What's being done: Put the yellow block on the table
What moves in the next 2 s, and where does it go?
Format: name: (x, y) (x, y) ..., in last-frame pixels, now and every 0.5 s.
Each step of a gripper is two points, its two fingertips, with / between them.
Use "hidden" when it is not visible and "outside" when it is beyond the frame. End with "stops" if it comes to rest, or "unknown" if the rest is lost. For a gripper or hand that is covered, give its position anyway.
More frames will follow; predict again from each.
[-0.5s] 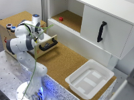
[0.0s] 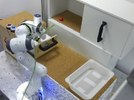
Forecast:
yellow block: (39, 40) (43, 40) (47, 36) (52, 40) (58, 44)
gripper: (40, 39)/(39, 37) (44, 38)/(42, 37) (47, 34)/(45, 33) (51, 32)/(49, 30) (59, 39)/(57, 38)

